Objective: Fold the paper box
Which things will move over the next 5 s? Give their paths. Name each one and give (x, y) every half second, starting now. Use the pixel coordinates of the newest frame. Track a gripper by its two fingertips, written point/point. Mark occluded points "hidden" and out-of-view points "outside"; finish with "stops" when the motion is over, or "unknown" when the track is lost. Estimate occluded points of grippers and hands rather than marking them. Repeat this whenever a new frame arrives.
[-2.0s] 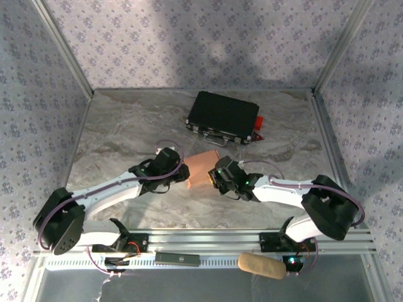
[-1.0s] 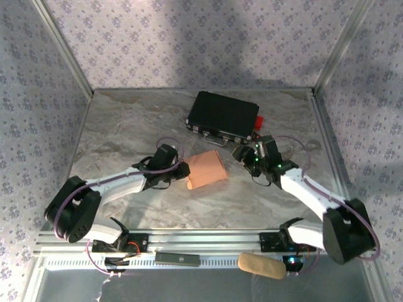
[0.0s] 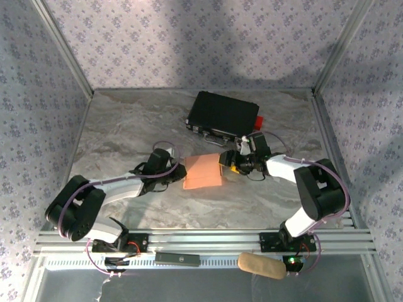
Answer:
orange paper box: (203, 171) (200, 170) (200, 168) (205, 162) (211, 165) (218, 170) (223, 172) (223, 171) (219, 172) (214, 171) (211, 170)
robot's left gripper: (184, 172)/(185, 171) (182, 171)/(183, 171) (176, 174)/(183, 172) (178, 165)/(189, 170) (188, 173)/(195, 186) (199, 166)/(207, 183) (205, 169)/(210, 182) (207, 170)/(211, 180) (201, 170)/(205, 180) (196, 171)/(200, 181) (196, 171)/(201, 183)
robot's right gripper: (219, 162)/(229, 167) (211, 163)/(219, 168) (209, 162)/(213, 166) (216, 156)/(219, 163) (228, 162)/(231, 170) (229, 166)/(233, 174) (230, 165)/(233, 174) (230, 163)/(235, 177) (249, 143)/(255, 154) (238, 156)/(247, 155) (229, 156)/(239, 153)

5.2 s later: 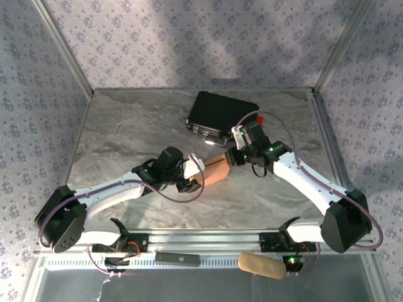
orange paper box: (211, 170) (210, 171) (210, 172) (210, 173) (210, 173) (211, 173) (214, 173) (217, 171) stops
robot's left gripper: (195, 170)/(201, 183) (193, 165)/(200, 177) (191, 169)/(200, 174) (184, 173)/(193, 175) (188, 175)/(195, 177) (191, 173)/(194, 174) (193, 171)/(194, 171) (195, 169)/(196, 169) stops
robot's right gripper: (228, 156)/(237, 153) (225, 160)/(234, 157) (224, 162)/(231, 159) (224, 162)/(231, 159) (224, 162)/(231, 159) (225, 163)/(230, 161) (230, 158)/(240, 157) (235, 159)/(243, 158) (233, 158)/(240, 157) (234, 157)/(243, 156) (240, 155)/(249, 155)

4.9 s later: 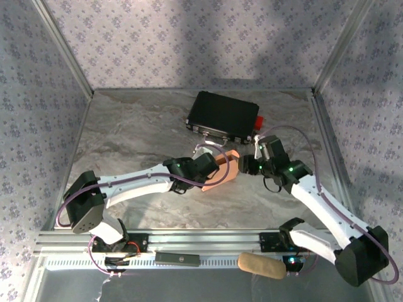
orange paper box: (220, 171) (220, 171) (222, 170) (219, 163) (212, 159) (207, 156) (206, 156) (207, 156) (208, 156) (209, 155) (211, 161)
robot's left gripper: (196, 170)/(197, 170) (197, 171)/(198, 172) (201, 173)/(202, 174) (205, 174)/(206, 175) (201, 173)/(205, 176) (195, 166)/(204, 173) (198, 162)/(208, 169) (202, 160)/(211, 168) (203, 159)/(211, 165) (203, 161)/(208, 166) (196, 173)/(199, 179)
robot's right gripper: (240, 163)/(250, 162) (244, 172)/(246, 173) (227, 179)/(228, 179) (222, 174)/(223, 175) (215, 168)/(217, 168) (211, 165)/(212, 166) (212, 163)/(213, 163) (214, 159)/(214, 159) (214, 159)/(214, 159) (227, 146)/(232, 148) (227, 143)/(236, 142)

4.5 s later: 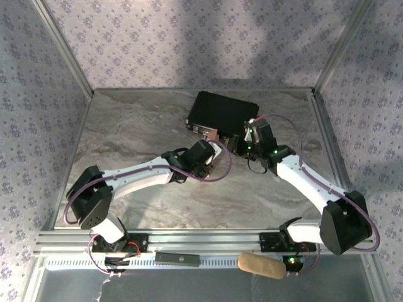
orange paper box: (209, 155) (211, 161) (214, 167) (212, 170) (212, 171) (212, 172) (212, 173) (213, 179) stops
robot's left gripper: (202, 161)/(208, 166) (195, 174)/(199, 180) (198, 177)/(201, 188) (197, 169)/(206, 188) (199, 155)/(211, 174) (203, 163)/(212, 179) (207, 171)/(210, 186) (205, 175)/(204, 189) (205, 176)/(204, 190) (201, 172)/(200, 186) (198, 171)/(197, 186)
robot's right gripper: (228, 145)/(233, 147) (227, 143)/(236, 142) (232, 156)/(240, 158) (233, 151)/(240, 154) (235, 148)/(243, 151) (241, 144)/(248, 147) (243, 148)/(250, 150) (237, 164)/(244, 163) (235, 168)/(243, 166) (232, 170)/(240, 168) (230, 173)/(236, 170)

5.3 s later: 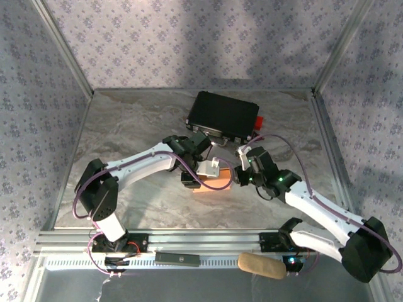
orange paper box: (211, 180) (210, 178) (210, 177) (208, 177) (207, 177) (207, 177) (205, 176) stops
robot's left gripper: (198, 170)/(197, 184) (198, 169)/(198, 184) (199, 169)/(199, 183) (199, 169)/(200, 182) (200, 169)/(200, 182) (200, 168)/(201, 181) (197, 163)/(200, 179) (185, 145)/(196, 158) (168, 166)/(179, 174) (177, 165)/(184, 169) (180, 168)/(186, 171)
robot's right gripper: (232, 172)/(236, 170) (232, 169)/(234, 169) (231, 168)/(232, 168) (229, 168)/(229, 168) (227, 168)/(228, 168) (227, 168)/(227, 168) (224, 168)/(225, 168) stops

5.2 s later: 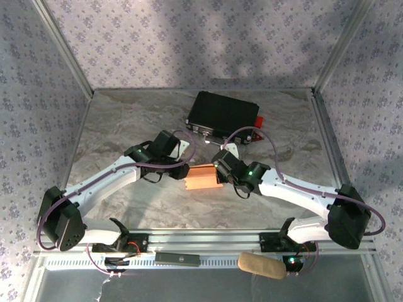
robot's left gripper: (180, 168)/(186, 171) (182, 171)/(187, 172) (184, 171)/(189, 171) (186, 171)/(190, 171) (186, 172)/(190, 172) (186, 173)/(189, 173) (186, 176)/(189, 176) stops
robot's right gripper: (223, 169)/(224, 169) (223, 168)/(224, 168) (224, 169)/(224, 169) (224, 168)/(225, 168) (224, 167)/(225, 167) (224, 167)/(224, 167) (225, 169)/(225, 169) (221, 173)/(228, 172) (218, 172)/(231, 173) (220, 167)/(229, 181) (221, 162)/(225, 176)

